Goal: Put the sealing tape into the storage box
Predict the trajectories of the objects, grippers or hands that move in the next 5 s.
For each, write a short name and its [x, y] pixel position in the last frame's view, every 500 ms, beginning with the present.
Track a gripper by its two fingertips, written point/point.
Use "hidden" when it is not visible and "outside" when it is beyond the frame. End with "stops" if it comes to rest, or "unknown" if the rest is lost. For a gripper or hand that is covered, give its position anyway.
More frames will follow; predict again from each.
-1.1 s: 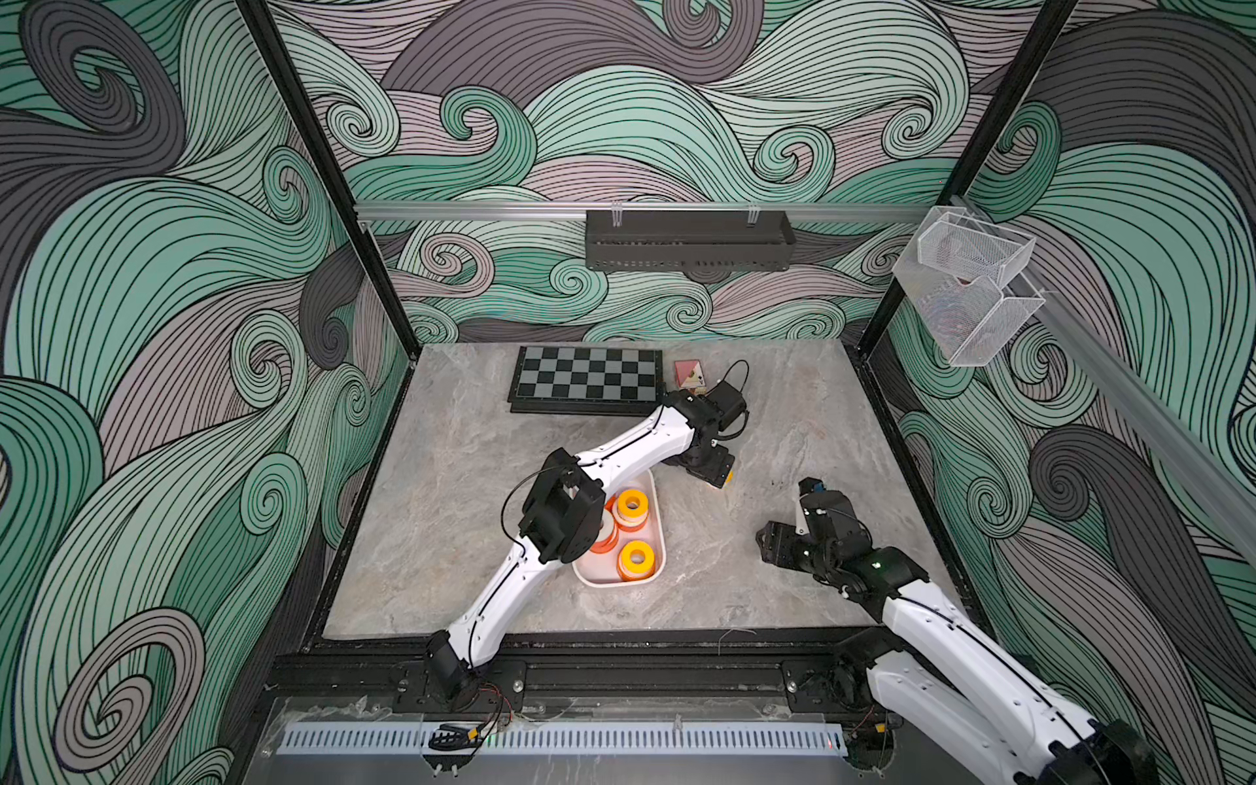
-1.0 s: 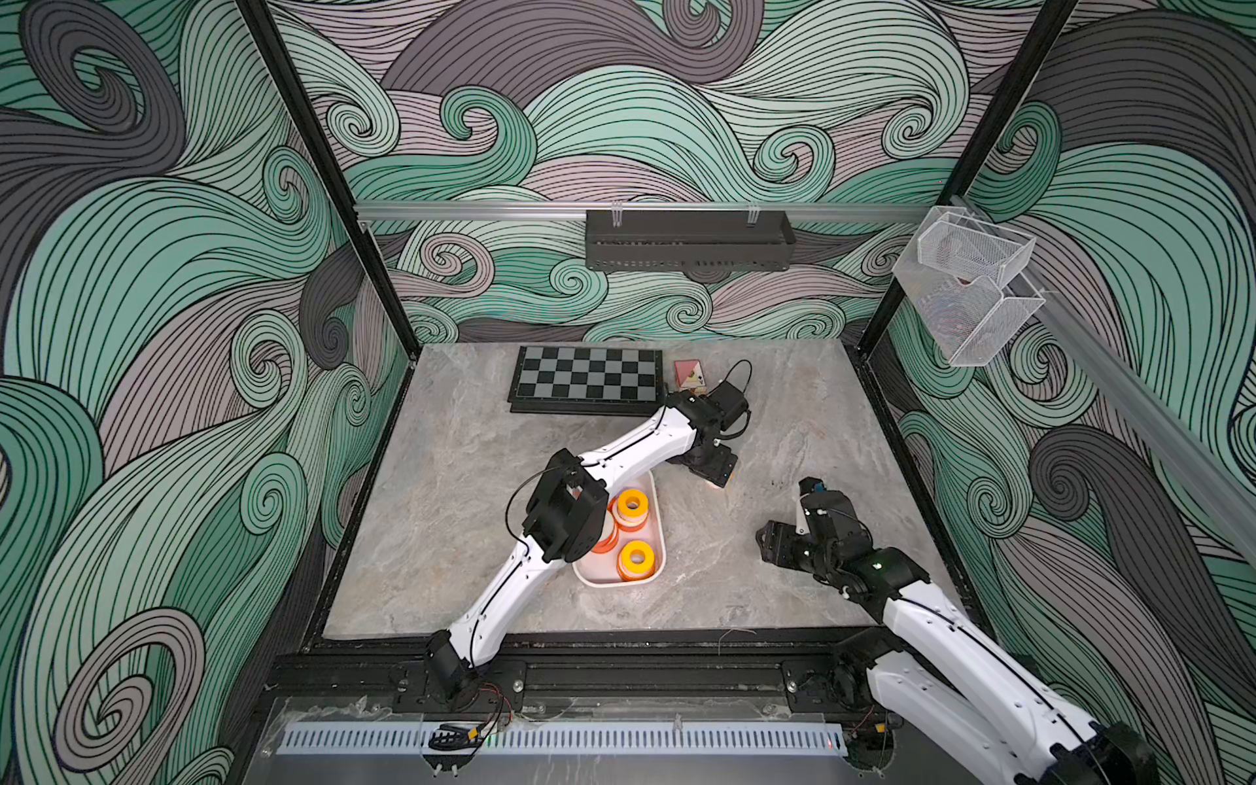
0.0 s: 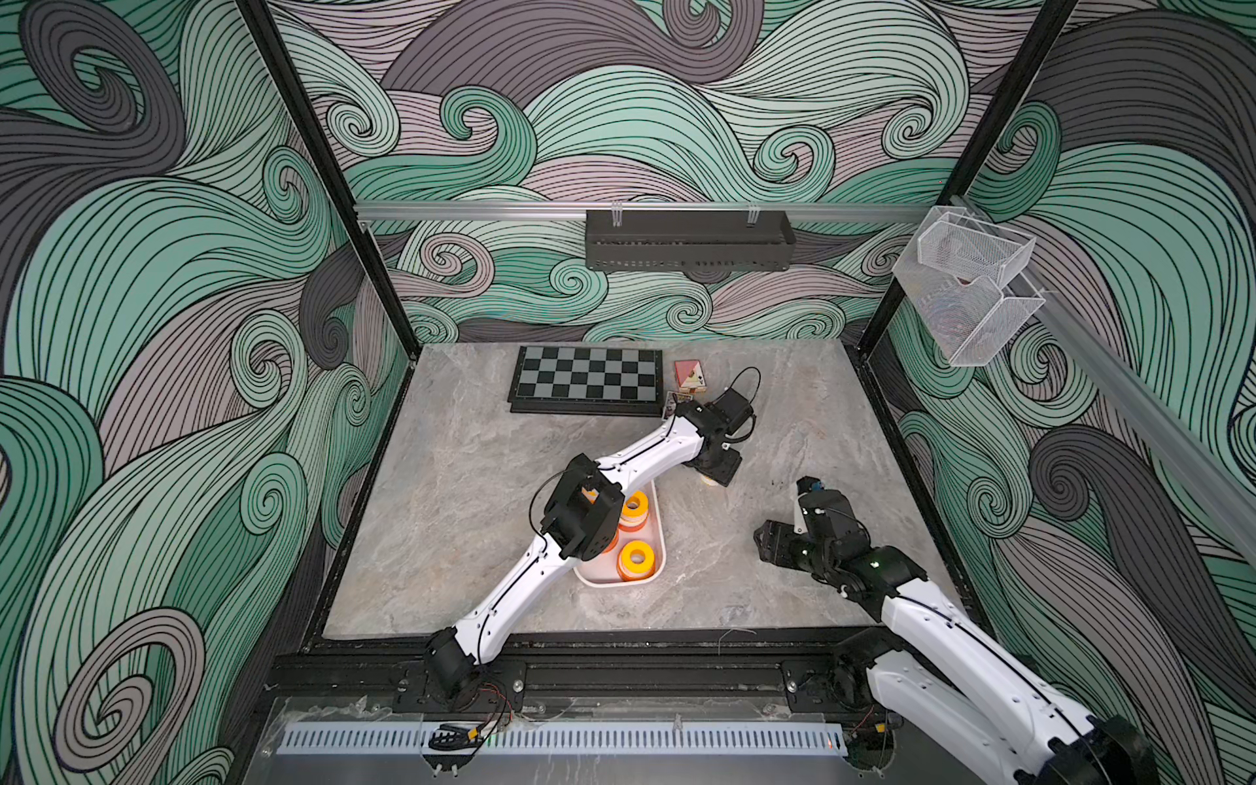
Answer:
yellow and white sealing tape roll: [710, 473] [709, 463] hidden [595, 532] [595, 532] [595, 524] [595, 524] hidden hidden [595, 524] hidden
robot's left gripper: [704, 464]/[729, 477] [703, 448]/[730, 462] [630, 481]/[662, 494] [584, 504]/[616, 513] [584, 504]/[617, 511] [574, 556]/[587, 558] [574, 557]/[587, 558] [585, 539]/[598, 541] [588, 530]/[603, 533] [583, 552]/[596, 554] [584, 553]/[597, 555]

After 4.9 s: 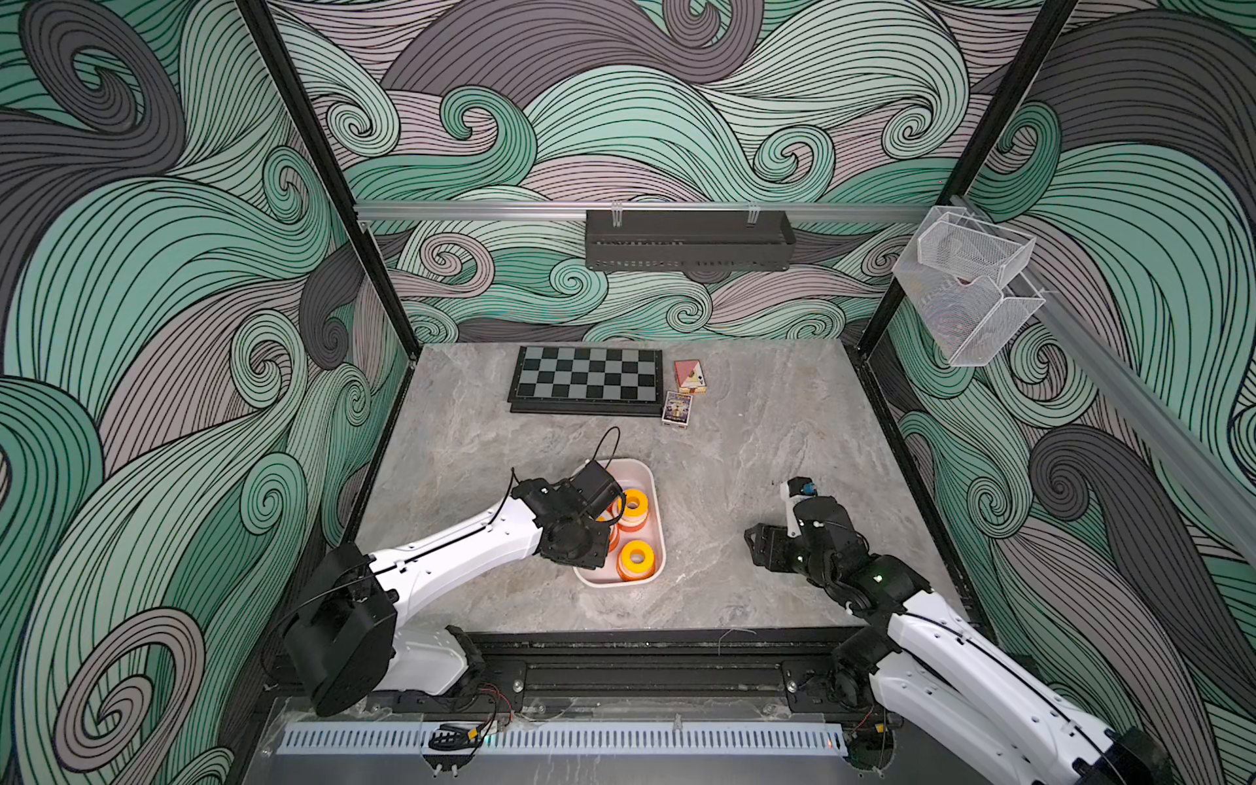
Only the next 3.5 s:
robot's left gripper: [584, 555]/[596, 557] [590, 544]/[602, 546] [580, 534]/[605, 538] [489, 483]/[544, 477] [455, 472]/[505, 463] [471, 464]/[516, 461] [473, 449]/[518, 447] [474, 447]/[518, 446]
robot's right gripper: [746, 535]/[780, 537] [746, 534]/[780, 537] [743, 534]/[782, 536] [748, 488]/[798, 488] [767, 455]/[817, 455] [773, 453]/[821, 452] [774, 443]/[821, 442] [773, 444]/[820, 442]

